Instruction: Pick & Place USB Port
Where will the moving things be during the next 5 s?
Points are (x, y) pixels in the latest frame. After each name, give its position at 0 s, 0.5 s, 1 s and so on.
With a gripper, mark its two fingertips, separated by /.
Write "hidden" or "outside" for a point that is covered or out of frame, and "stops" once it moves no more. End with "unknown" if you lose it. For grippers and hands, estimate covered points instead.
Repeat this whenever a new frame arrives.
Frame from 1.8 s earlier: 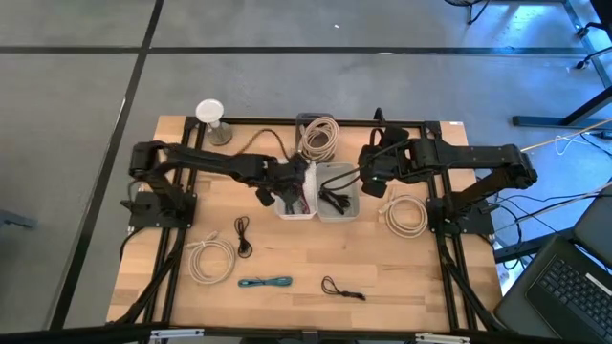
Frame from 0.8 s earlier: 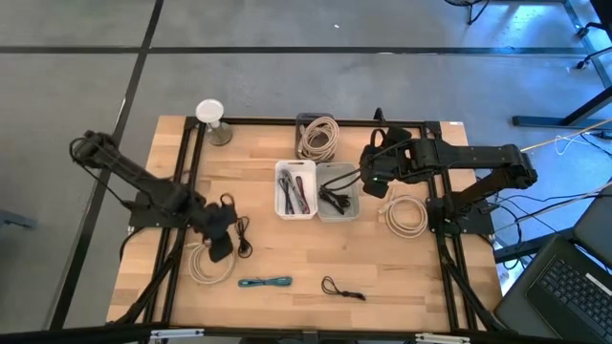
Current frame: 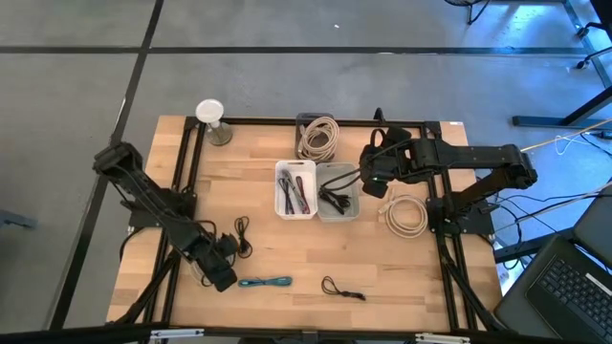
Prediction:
white coiled cable: (210, 260) (210, 260) (215, 257) (231, 233) (255, 187) (284, 149) (314, 112) (318, 122) (317, 132) stops
black figure-eight cable bundle: (243, 237) (243, 237) (248, 235) (255, 233) stops
robot's left gripper: (226, 268)/(228, 272) (227, 269)/(229, 273) (229, 273)/(229, 274) (230, 258)/(230, 259) (262, 202)/(262, 203) (291, 148)/(291, 148) (313, 132)/(313, 132) (319, 136)/(319, 136) (316, 147)/(316, 147) (318, 141)/(319, 146) (313, 140)/(314, 147)

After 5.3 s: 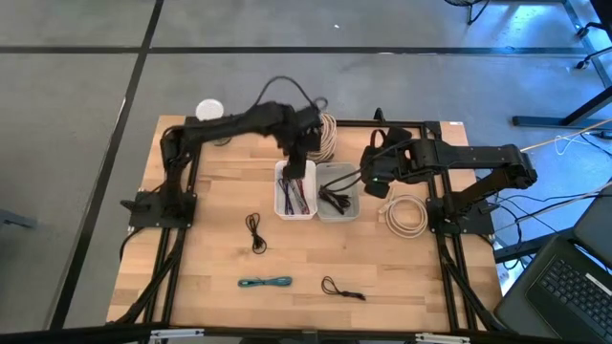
robot's left gripper: (304, 160)/(304, 169) (261, 201)/(262, 210) (263, 217)/(262, 225) (272, 219)/(271, 228) (274, 220)/(273, 229) (273, 222)/(272, 231) (264, 233)/(262, 242) stops
robot's right gripper: (372, 166)/(379, 149) (380, 171)/(387, 155) (372, 171)/(379, 155) (372, 171)/(379, 155) (372, 171)/(378, 155) (372, 171)/(379, 155) (372, 171)/(379, 155) (371, 171)/(379, 155) (371, 171)/(379, 155) (371, 171)/(379, 155) (371, 185)/(377, 169)

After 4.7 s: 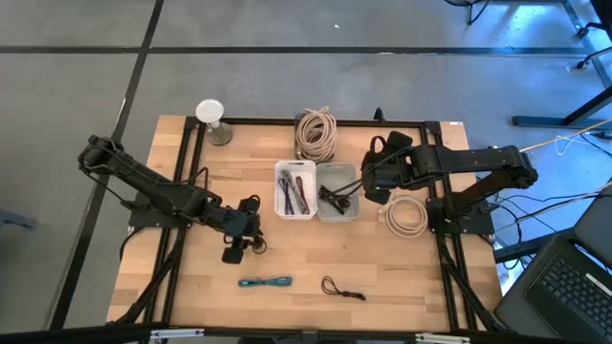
black looped USB cable: (342, 289) (342, 289) (342, 289) (342, 289) (342, 289) (342, 289) (342, 289) (342, 288) (325, 273) (325, 182) (331, 164)
robot's right gripper: (371, 171)/(379, 155) (374, 202)/(380, 186) (358, 275)/(359, 260) (354, 294)/(355, 280) (352, 301)/(352, 287) (347, 298)/(348, 284) (344, 295)/(346, 281) (340, 301)/(341, 292) (325, 280)/(325, 278) (324, 192)/(325, 191) (327, 172)/(328, 171)

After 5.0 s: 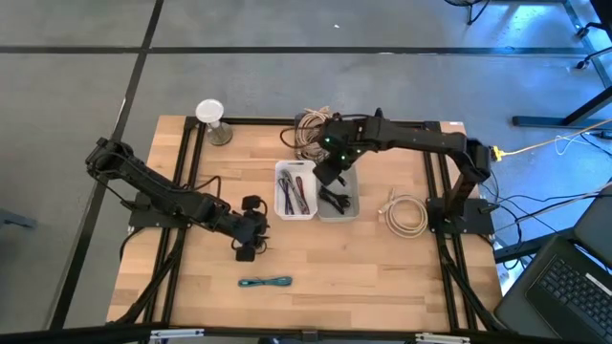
white coiled cable: (404, 215) (404, 215) (404, 215) (404, 215) (404, 215) (404, 215) (404, 215) (405, 215) (405, 214) hidden (328, 129)
black looped USB cable: (331, 164) (336, 181) (338, 187) stops
robot's left gripper: (270, 228)/(269, 237) (276, 228)/(275, 237) (276, 226)/(276, 236) (276, 227)/(276, 236) (276, 226)/(276, 236) (277, 224)/(276, 233) (277, 223)/(276, 233) (277, 223)/(276, 233) (277, 223)/(276, 233) (277, 221)/(277, 230) (279, 217)/(280, 226)
robot's right gripper: (327, 172)/(328, 171) (338, 191)/(340, 190) (334, 193)/(335, 192) (335, 185)/(344, 178) (380, 180)/(390, 171) (392, 223)/(401, 215) (392, 228)/(401, 220) (391, 228)/(399, 221) (392, 220)/(393, 219) (372, 181)/(372, 181) (331, 149)/(331, 149)

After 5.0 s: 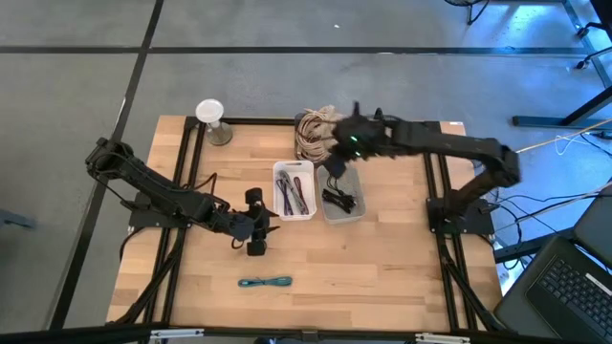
white coiled cable: (328, 129) (324, 130) (319, 132) stops
robot's left gripper: (279, 217)/(280, 226) (279, 217)/(280, 226) (279, 217)/(280, 227) (279, 217)/(280, 227) (279, 217)/(280, 227) (277, 225)/(277, 234) (253, 256)/(251, 265) (248, 247)/(244, 256) (256, 233)/(251, 241) (256, 234)/(251, 242) (259, 280)/(254, 288)
robot's right gripper: (331, 149)/(331, 149) (316, 137)/(316, 136) (312, 139)/(312, 138) (311, 138)/(312, 137) (311, 132)/(317, 124) (327, 132)/(333, 123) (326, 165)/(330, 155) (324, 189)/(327, 178) (338, 215)/(340, 204) (353, 238)/(356, 228) (350, 261)/(352, 250)

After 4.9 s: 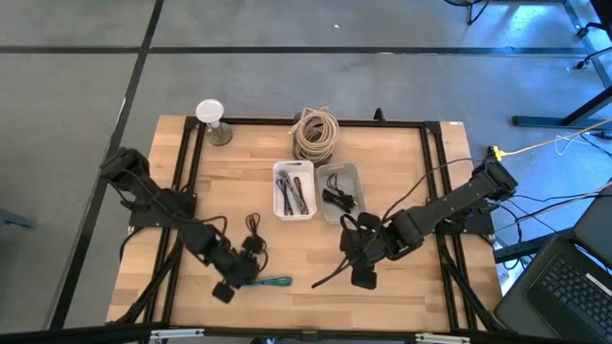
teal bundled cable: (265, 282) (266, 282) (270, 276) (285, 221) (295, 184) (296, 186) stops
robot's left gripper: (257, 274)/(252, 282) (259, 280)/(256, 289) (261, 282)/(260, 283) (276, 199)/(275, 200) (279, 166)/(278, 167) (288, 177)/(287, 178) (290, 178)/(286, 183) (274, 177)/(271, 187) (250, 205)/(249, 214) (254, 219)/(253, 227) (254, 223)/(250, 229)
robot's right gripper: (351, 261)/(352, 250) (349, 260)/(351, 249) (349, 260)/(350, 249) (349, 260)/(350, 249) (347, 256)/(348, 245) (349, 256)/(350, 244) (349, 252)/(349, 241) (354, 248)/(356, 238) (355, 253)/(357, 242) (347, 240)/(349, 229) (347, 241)/(349, 230)

